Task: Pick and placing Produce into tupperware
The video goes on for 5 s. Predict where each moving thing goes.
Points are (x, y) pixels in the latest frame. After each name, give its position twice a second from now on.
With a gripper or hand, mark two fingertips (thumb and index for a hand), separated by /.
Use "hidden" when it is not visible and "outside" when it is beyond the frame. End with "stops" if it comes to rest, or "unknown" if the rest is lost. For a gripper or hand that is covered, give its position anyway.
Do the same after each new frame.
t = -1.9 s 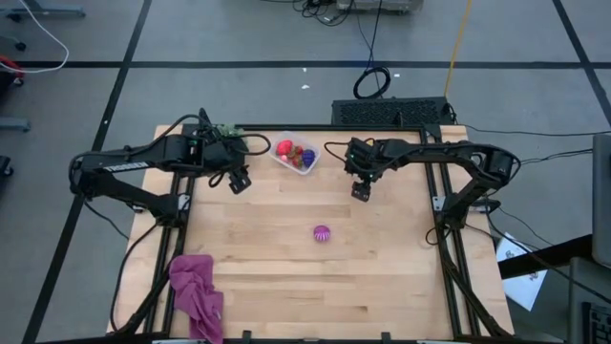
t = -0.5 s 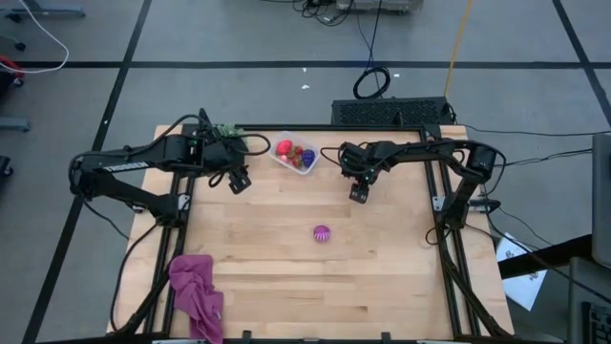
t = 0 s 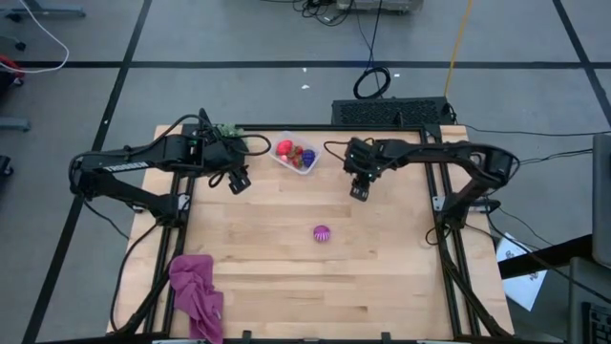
robot's left gripper: (237, 149)/(247, 165) (237, 149)/(247, 165) (238, 150)/(247, 166) (238, 150)/(247, 166) (238, 150)/(247, 166) (238, 150)/(247, 166) (238, 150)/(247, 166) (236, 145)/(245, 162) (233, 140)/(242, 158) (225, 128)/(235, 145) (225, 128)/(235, 145)
robot's right gripper: (354, 187)/(356, 180) (353, 185)/(356, 178) (358, 191)/(360, 184) (359, 195)/(362, 188) (361, 195)/(363, 190) (361, 194)/(363, 189) (345, 181)/(346, 177) (308, 164)/(309, 159) (300, 148)/(302, 143) (304, 150)/(305, 146) (297, 153)/(298, 148)

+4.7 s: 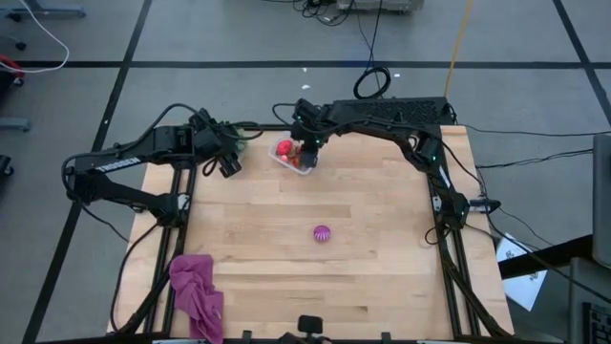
robot's left gripper: (225, 128)/(235, 144) (225, 128)/(235, 145) (225, 128)/(235, 145) (225, 128)/(235, 145) (225, 128)/(235, 145) (225, 128)/(235, 145) (225, 128)/(235, 145) (225, 128)/(235, 145) (233, 143)/(242, 159) (283, 201)/(285, 220) (313, 221)/(314, 239)
robot's right gripper: (303, 152)/(304, 148) (295, 152)/(296, 147) (296, 156)/(298, 151) (297, 155)/(298, 150) (297, 155)/(299, 150) (298, 158)/(300, 153) (297, 159)/(300, 151) (294, 151)/(296, 141) (329, 154)/(332, 143) (375, 152)/(380, 141) (382, 166)/(387, 155)

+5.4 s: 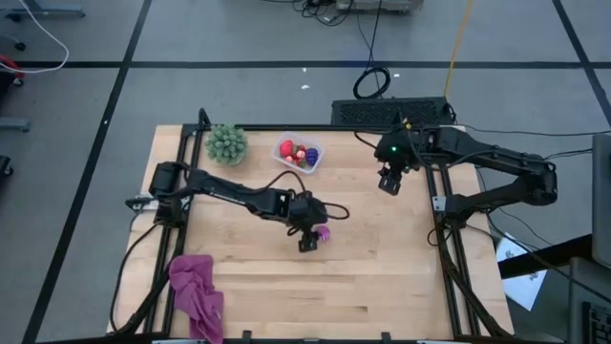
purple striped toy onion: (322, 233) (322, 232) (321, 231) (319, 231) (319, 231) (320, 231) (317, 217) (307, 183) (298, 149) stops
robot's left gripper: (320, 217)/(322, 234) (321, 222)/(323, 239) (322, 222)/(324, 238) (321, 223)/(323, 240) (320, 223)/(322, 239) (320, 225)/(322, 238) (326, 223)/(328, 237) (308, 171)/(310, 188) (287, 140)/(293, 153) (292, 134)/(298, 148) (291, 134)/(298, 149)

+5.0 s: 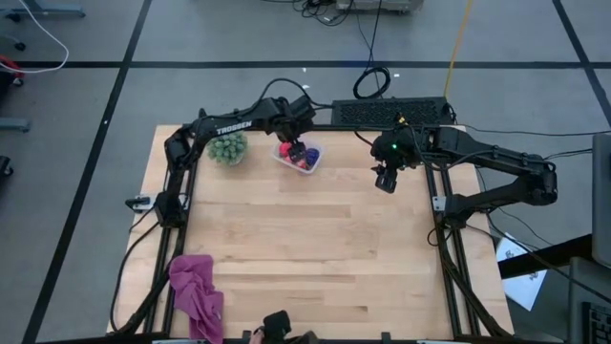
hand on the left: (266, 342)/(261, 331) (253, 340)/(245, 322) outside outside outside outside outside outside outside outside outside
robot's left gripper: (291, 134)/(298, 149) (278, 113)/(287, 129) (247, 100)/(259, 119) (217, 143)/(221, 165) (198, 148)/(201, 169) (216, 176)/(216, 193) (210, 176)/(208, 193) (230, 199)/(226, 216) (238, 199)/(238, 216) stops
robot's right gripper: (372, 168)/(376, 157) (372, 168)/(376, 158) (372, 168)/(375, 157) (378, 162)/(383, 151) (425, 159)/(429, 148) (403, 178)/(405, 169) (415, 184)/(415, 174) (399, 200)/(396, 190) (389, 193)/(389, 183) (382, 192)/(383, 183) (382, 205)/(381, 194)

